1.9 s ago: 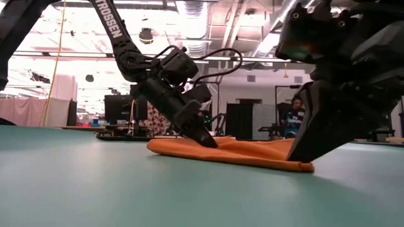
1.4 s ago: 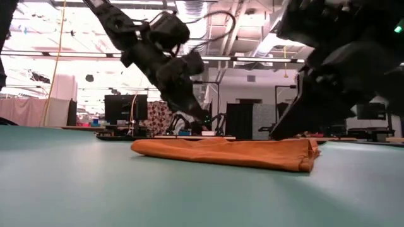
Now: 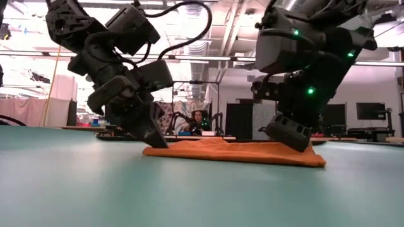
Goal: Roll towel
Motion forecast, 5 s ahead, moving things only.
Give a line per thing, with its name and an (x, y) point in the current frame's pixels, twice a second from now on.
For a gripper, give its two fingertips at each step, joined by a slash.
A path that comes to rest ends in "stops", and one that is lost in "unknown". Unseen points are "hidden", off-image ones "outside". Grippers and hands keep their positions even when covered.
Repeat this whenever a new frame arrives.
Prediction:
orange towel: (236, 151) (235, 151) (235, 151) (235, 151) (234, 151) (239, 147) (256, 126) (237, 109) (196, 110) (169, 114) (156, 105)
robot's left gripper: (166, 148)/(166, 148) (169, 145)/(169, 145) (170, 127)/(170, 127) (170, 128)/(170, 128) (171, 128)/(171, 128) (172, 124)/(172, 124) (186, 113)/(186, 113) (183, 136)/(183, 136) (209, 108)/(209, 108) (91, 99)/(91, 99) (118, 85)/(118, 85)
robot's right gripper: (277, 150)/(277, 149) (255, 95)/(255, 95) (275, 151)/(271, 141) (285, 173)/(280, 158) (297, 201)/(296, 193) (291, 156)/(291, 156) (284, 90)/(283, 90) (250, 42)/(250, 42) (202, 54)/(202, 53) (169, 69)/(169, 68) (169, 49)/(169, 49)

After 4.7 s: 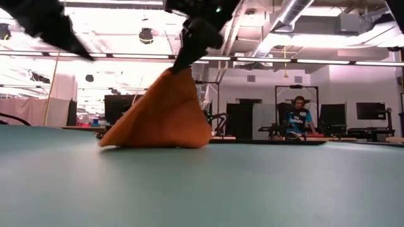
orange towel: (163, 116) (151, 98) (160, 98) (152, 125) (96, 133) (74, 131) (74, 131) (74, 131) (73, 131) (71, 126) (66, 134)
robot's left gripper: (98, 61)/(98, 61) (127, 103)/(127, 103) (165, 120)/(165, 120) (118, 168)/(118, 168) (23, 138)/(23, 138) (47, 88)/(47, 88) (56, 83)/(56, 83) (56, 83)/(56, 83) (55, 83)/(55, 83) (48, 89)/(48, 89) (52, 86)/(52, 86)
robot's right gripper: (174, 71)/(174, 71) (178, 23)/(178, 23) (174, 21)/(174, 21) (166, 76)/(166, 76) (137, 106)/(138, 106) (149, 66)/(149, 70) (138, 106)/(136, 102) (135, 123)/(135, 117) (131, 112)/(131, 111) (96, 78)/(98, 77) (97, 83)/(100, 83)

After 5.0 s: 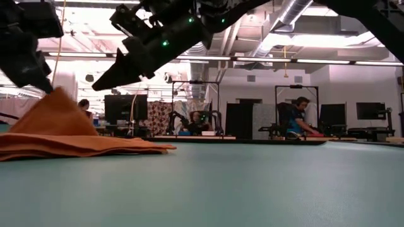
orange towel: (66, 134) (68, 145) (75, 148) (79, 150) (88, 151) (124, 152) (181, 148) (181, 148) (203, 151) (226, 153) (226, 153)
robot's left gripper: (52, 86)/(52, 86) (61, 122)/(61, 122) (25, 146)/(25, 146) (77, 70)/(77, 70) (65, 74)/(65, 74) (78, 88)/(78, 88) (129, 101)/(129, 101) (118, 128)/(118, 128) (123, 102)/(123, 102) (126, 70)/(126, 70) outside
robot's right gripper: (97, 83)/(100, 83) (97, 100)/(99, 99) (131, 128)/(131, 127) (90, 84)/(90, 83) (110, 153)/(111, 152) (243, 186)/(242, 185) (210, 77)/(209, 76) (156, 134)/(156, 133) (233, 176)/(233, 175) (306, 58)/(305, 57) (346, 31)/(345, 37)

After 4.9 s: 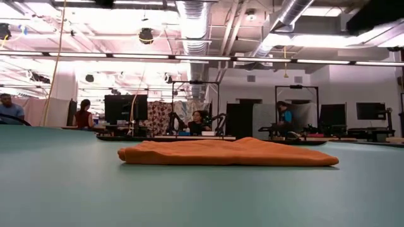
orange towel: (226, 153) (226, 153) (222, 152) (219, 152) (217, 153) (217, 153) (216, 153) (210, 154) (204, 154) (204, 153) (200, 148)
robot's left gripper: outside (154, 38)/(148, 31) (178, 114)/(177, 114) (156, 151)/(154, 154) (161, 147)/(158, 150) (158, 150)/(155, 153) (153, 155)/(150, 158) (150, 158)/(146, 161) (149, 142)/(144, 142) (159, 126)/(156, 126) (141, 148)/(141, 148)
robot's right gripper: (350, 20)/(349, 25) (315, 87)/(309, 89) (261, 125)/(260, 123) (273, 171)/(273, 169) (278, 109)/(274, 110) (284, 153)/(264, 139) (314, 186)/(297, 164) (305, 217)/(298, 197) (301, 201)/(301, 200) (301, 168)/(300, 167) (292, 144)/(291, 144)

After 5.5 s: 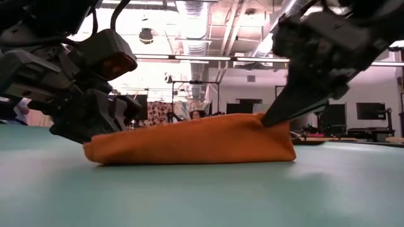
orange towel: (197, 143) (200, 141) (201, 141) (199, 141) (200, 141) (200, 141) (200, 142) (199, 141) (201, 146) (202, 143) (215, 138)
robot's left gripper: (129, 157)/(129, 157) (126, 150)/(125, 150) (120, 66)/(120, 66) (129, 61)/(129, 61) (133, 86)/(133, 86) (157, 103)/(157, 103) (153, 64)/(153, 64) (157, 120)/(157, 120) (157, 132)/(157, 132) (167, 118)/(167, 118) (179, 102)/(179, 102)
robot's right gripper: (264, 121)/(264, 122) (267, 137)/(267, 137) (262, 140)/(263, 140) (257, 140)/(257, 140) (256, 140)/(256, 140) (255, 140)/(256, 140) (255, 139)/(255, 139) (254, 138)/(254, 138) (255, 139)/(256, 139) (258, 133)/(258, 134) (267, 136)/(268, 137)

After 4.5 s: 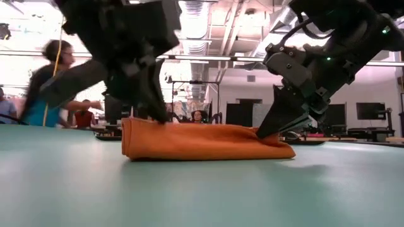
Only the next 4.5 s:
orange towel: (202, 143) (215, 138) (216, 138) (216, 139) (216, 142) (216, 146) stops
robot's left gripper: (167, 118)/(167, 118) (179, 102)/(179, 102) (184, 82)/(184, 82) (180, 102)/(180, 102) (187, 117)/(187, 117) (172, 146)/(172, 146) (167, 154)/(167, 154) (167, 155)/(167, 155) (165, 153)/(165, 153) (170, 71)/(170, 71)
robot's right gripper: (258, 133)/(258, 134) (267, 136)/(268, 137) (263, 139)/(264, 139) (262, 139)/(263, 139) (261, 138)/(262, 138) (261, 139)/(262, 139) (263, 130)/(266, 131) (262, 99)/(265, 100) (263, 152)/(264, 152) (271, 157)/(272, 157)

